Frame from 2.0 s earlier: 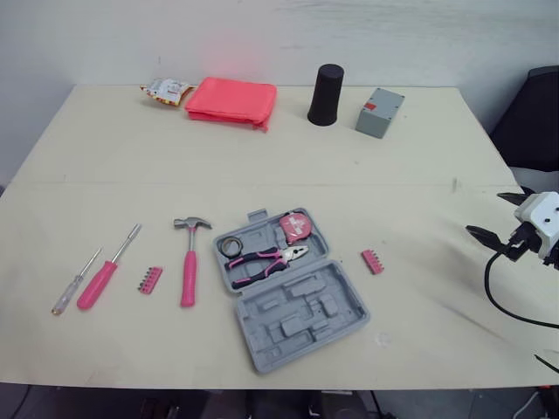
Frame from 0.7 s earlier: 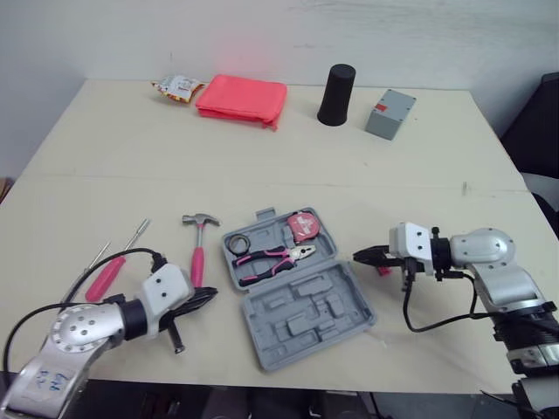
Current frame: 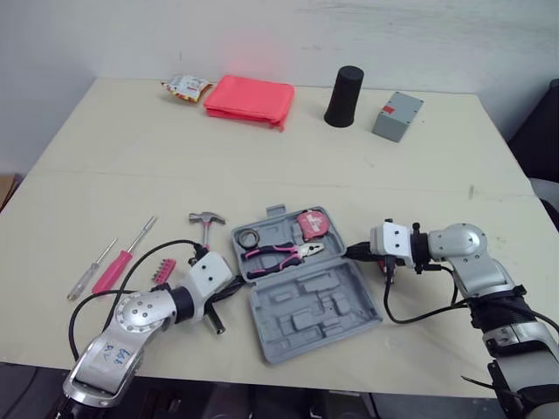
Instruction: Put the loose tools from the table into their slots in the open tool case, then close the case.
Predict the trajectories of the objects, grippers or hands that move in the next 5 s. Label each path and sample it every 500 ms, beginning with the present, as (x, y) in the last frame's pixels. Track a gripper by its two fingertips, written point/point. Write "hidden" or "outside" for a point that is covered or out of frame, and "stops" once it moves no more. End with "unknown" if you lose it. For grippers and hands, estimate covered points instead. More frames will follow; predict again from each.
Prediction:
grey tool case: (305, 283) (309, 268) (309, 268) (306, 267) (303, 267) (300, 266) (305, 267) stops
clear tester screwdriver: (91, 271) (94, 268) (95, 268) (89, 273) (84, 277) (78, 282) (86, 275) (88, 273) (89, 273) (88, 274) (96, 269)
pink-handled hammer: (204, 254) (206, 254) (206, 254) (202, 256) (197, 258) (193, 259) (199, 256) (200, 256) (200, 256) (198, 256) (204, 254)
pink bit holder: (164, 271) hidden hidden hidden hidden (153, 279) (159, 276) (161, 275) (161, 275) (159, 275) (165, 273)
pink bit holder: (387, 265) (390, 267) (391, 267) (386, 265) (381, 262) (376, 259) (382, 261) (383, 262) (383, 262) (382, 261) (386, 263)
left gripper: (244, 278)/(245, 281) (255, 255)/(256, 258) (257, 255)/(258, 258) outside outside outside (59, 256)/(108, 271) (54, 263)/(100, 277) (47, 273)/(90, 284) (52, 285)/(87, 294) (66, 274)/(96, 282)
right gripper: (345, 250)/(343, 256) (357, 257)/(357, 260) (360, 258)/(360, 262) (411, 248)/(400, 260) (461, 238)/(441, 258) (512, 228)/(481, 257) (408, 215)/(392, 260) (380, 214)/(368, 262) (370, 215)/(360, 265) (363, 215)/(355, 266) (364, 216)/(357, 268)

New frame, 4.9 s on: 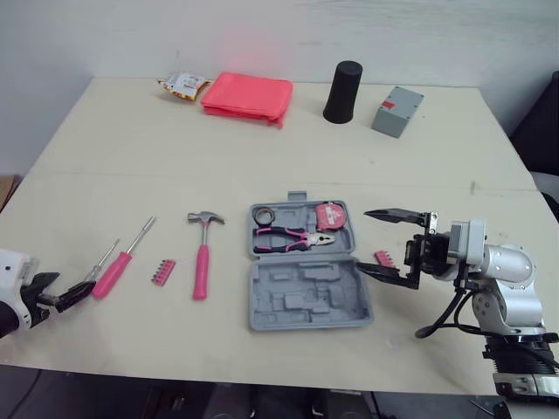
clear tester screwdriver: (95, 270) (101, 268) (77, 256) (233, 241) (295, 262) (307, 262) (304, 266) (295, 264) stops
left gripper: (59, 274)/(95, 282) (93, 276)/(99, 280) (73, 260)/(79, 264) (224, 238)/(227, 250) (280, 259)/(282, 265) (293, 259)/(294, 264) (290, 263)/(291, 269) (284, 261)/(286, 266) (298, 254)/(297, 264) (305, 252)/(303, 261) (302, 254)/(302, 260)
right gripper: (363, 213)/(355, 264) (366, 228)/(361, 280) (366, 227)/(360, 281) (391, 234)/(383, 282) (388, 236)/(378, 282) (391, 244)/(380, 290) (391, 240)/(379, 287) (391, 237)/(378, 284) (392, 241)/(380, 288) (392, 241)/(380, 288) (392, 238)/(379, 284)

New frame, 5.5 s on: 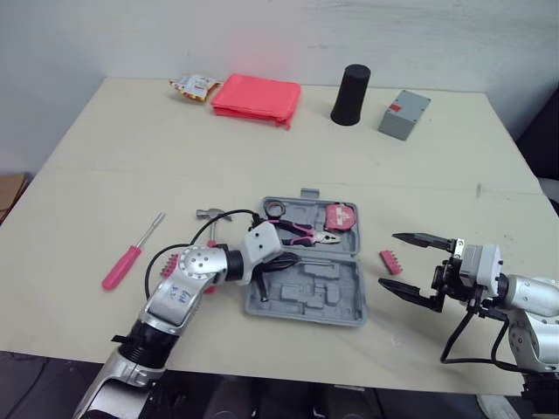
pink-handled hammer: (211, 251) (212, 253) (210, 254) (209, 253) (206, 254) (202, 255) (204, 253) (208, 252) (218, 244) (239, 229) (282, 252)
left gripper: (300, 257)/(300, 259) (295, 257)/(295, 260) (245, 238)/(253, 248) (87, 203)/(124, 232) (84, 213)/(125, 237) (82, 223)/(126, 243) (121, 235)/(156, 248) (170, 248)/(193, 254) (209, 248)/(223, 252) (232, 227)/(240, 239) (270, 246)/(274, 260)
right gripper: (392, 235)/(378, 279) (396, 236)/(382, 281) (424, 234)/(407, 277) (478, 228)/(451, 268) (445, 223)/(422, 264) (412, 218)/(394, 261) (403, 220)/(387, 264) (400, 224)/(385, 268) (402, 228)/(387, 272) (411, 234)/(395, 276) (429, 241)/(409, 281)

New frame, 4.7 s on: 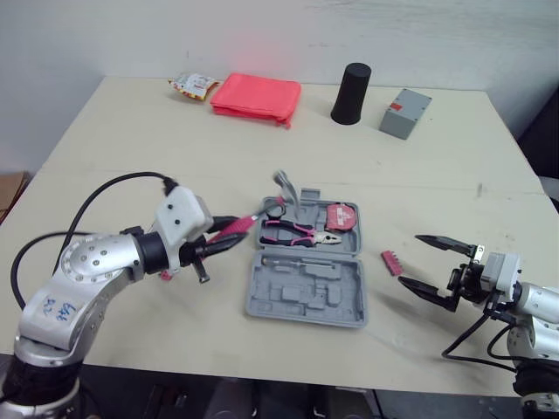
clear tester screwdriver: (298, 264) (296, 263) (292, 263) (294, 263) (295, 264) (297, 265) (299, 266) (302, 271) (295, 263) (290, 262) (286, 262)
pink-handled hammer: (247, 223) (305, 271) (302, 277) (304, 278) (305, 279) (307, 280) (308, 281) (312, 286) (305, 280) (300, 279) (297, 279)
pink bit holder: (171, 267) hidden hidden hidden hidden (172, 266) (176, 267) (183, 273) (170, 273) (164, 275) (160, 277)
pink bit holder: (392, 263) (390, 261) (390, 260) (391, 261) (391, 261) (392, 262) (392, 264) (394, 269) (389, 263) (385, 260) (382, 258)
left gripper: (241, 219)/(247, 234) (289, 264)/(293, 277) (291, 271)/(294, 282) (300, 268)/(302, 277) (309, 266)/(311, 272) (316, 266)/(316, 270) (313, 276)/(314, 279) (319, 280)/(320, 285) (184, 231)/(204, 253) (77, 230)/(116, 255) (27, 250)/(78, 265)
right gripper: (415, 236)/(398, 278) (438, 244)/(417, 284) (442, 244)/(415, 281) (439, 243)/(412, 280) (436, 242)/(409, 279) (434, 241)/(407, 279) (434, 243)/(407, 279) (436, 244)/(408, 280) (510, 266)/(476, 297) (521, 261)/(485, 290) (474, 234)/(444, 267)

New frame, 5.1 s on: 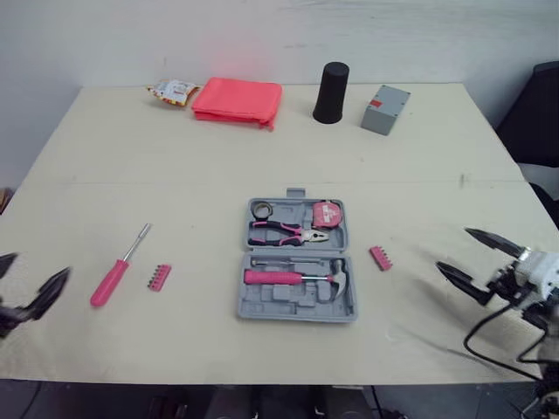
grey tool case: (298, 261) (300, 261) (302, 261) (304, 261) (304, 262) (303, 261) (307, 260) stops
clear tester screwdriver: (286, 262) (289, 262) (291, 261) (293, 261) (293, 262) (292, 262) (295, 260) (295, 260) (296, 259) stops
pink-handled hammer: (296, 278) (300, 278) (301, 278) (303, 278) (303, 278) (302, 278) (305, 277) (305, 276) stops
pink bit holder: (159, 278) (163, 274) (166, 273) (168, 273) (172, 273) (210, 276) (250, 289) (255, 287) (266, 288) (270, 285) (269, 283)
left gripper: (17, 254)/(71, 267) (128, 271)/(174, 276) (139, 275)/(180, 282) (152, 268)/(181, 277) (162, 273)/(177, 280) (204, 272)/(210, 285) (244, 280)/(248, 297) (249, 278)/(252, 295) (257, 281)/(259, 295) (262, 279)/(265, 292) (264, 262)/(265, 287)
right gripper: (465, 229)/(436, 263) (366, 218)/(356, 267) (368, 226)/(359, 274) (371, 228)/(360, 275) (374, 228)/(361, 274) (380, 236)/(369, 284) (382, 241)/(371, 290) (385, 248)/(373, 296) (389, 252)/(375, 299) (392, 258)/(378, 304) (392, 259)/(378, 305)

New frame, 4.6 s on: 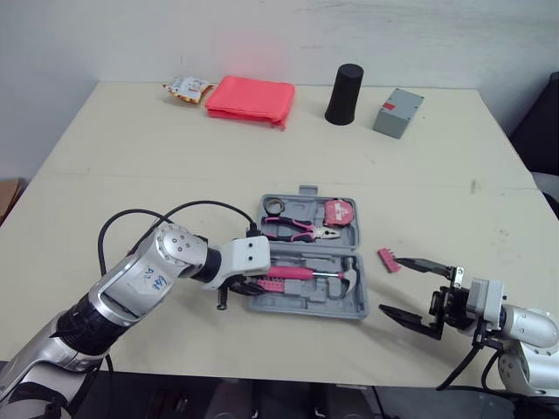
pink bit holder: (390, 260) (387, 259) (390, 260) (386, 259) (385, 258) (383, 258) (381, 258) (380, 258) (379, 258) (369, 263) (347, 275)
left gripper: (263, 278)/(266, 292) (265, 258)/(265, 286) (266, 270)/(266, 277) (266, 276)/(266, 280) (204, 234)/(213, 252) (38, 258)/(54, 273) (82, 230)/(106, 258) (153, 221)/(175, 260) (203, 236)/(217, 283) (234, 249)/(243, 301) (238, 260)/(244, 312)
right gripper: (393, 259)/(378, 306) (392, 258)/(378, 305) (390, 252)/(376, 299) (390, 251)/(376, 297) (455, 241)/(427, 277) (542, 268)/(513, 300) (478, 254)/(445, 277) (423, 247)/(393, 262) (398, 253)/(378, 263) (374, 260)/(362, 269) (351, 270)/(345, 283)

